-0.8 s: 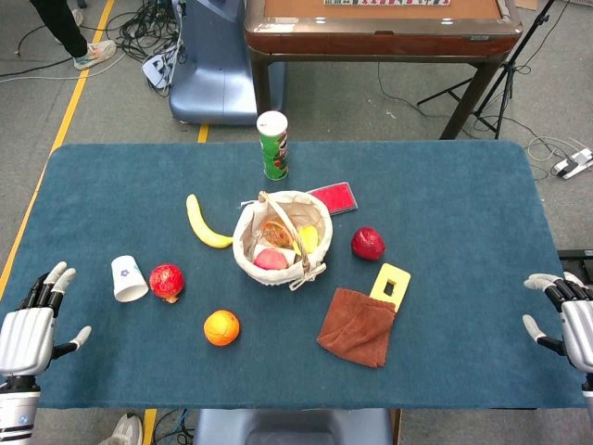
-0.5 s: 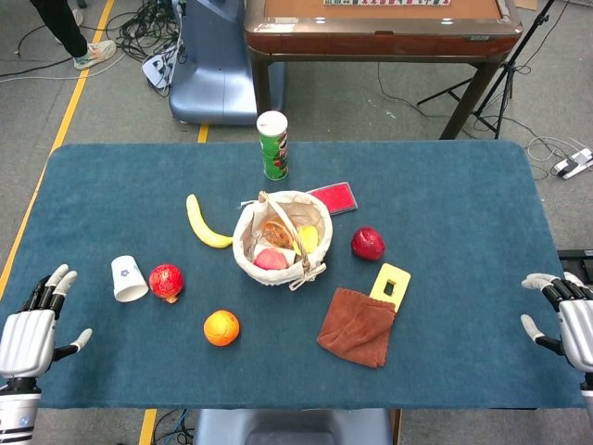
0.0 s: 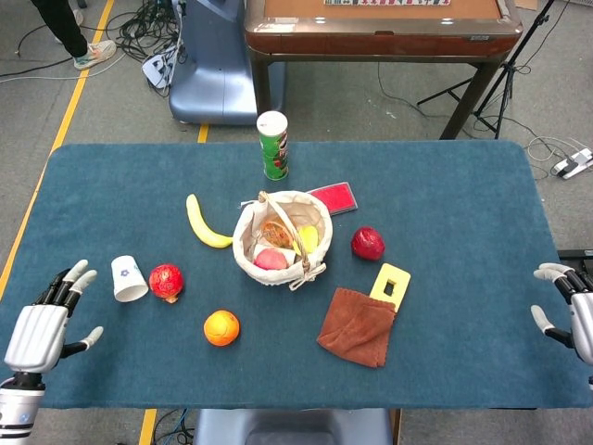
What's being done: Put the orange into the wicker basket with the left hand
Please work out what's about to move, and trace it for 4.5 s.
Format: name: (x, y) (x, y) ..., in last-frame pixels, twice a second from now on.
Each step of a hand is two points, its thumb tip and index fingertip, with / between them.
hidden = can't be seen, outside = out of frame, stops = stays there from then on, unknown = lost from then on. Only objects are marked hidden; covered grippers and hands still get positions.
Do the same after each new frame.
orange: (221, 328) (221, 328) (221, 328) (221, 329) (225, 321) (233, 279) (249, 253) (259, 235) stops
left hand: (101, 329)/(95, 273) (160, 349)/(184, 302) (186, 349)/(220, 313) (206, 350)/(240, 322) (217, 339)/(242, 315) (229, 299)/(249, 269) (247, 275)/(264, 239) (243, 266)/(266, 212) (182, 278)/(197, 224) (111, 315)/(112, 256)
right hand: (534, 307)/(535, 273) (530, 306)/(531, 273) (533, 308)/(534, 275) (536, 310)/(537, 277) (538, 312)/(540, 278) (538, 312)/(540, 278) (540, 313)/(542, 280) (541, 313)/(542, 279) (535, 310)/(535, 277) (519, 310)/(517, 276)

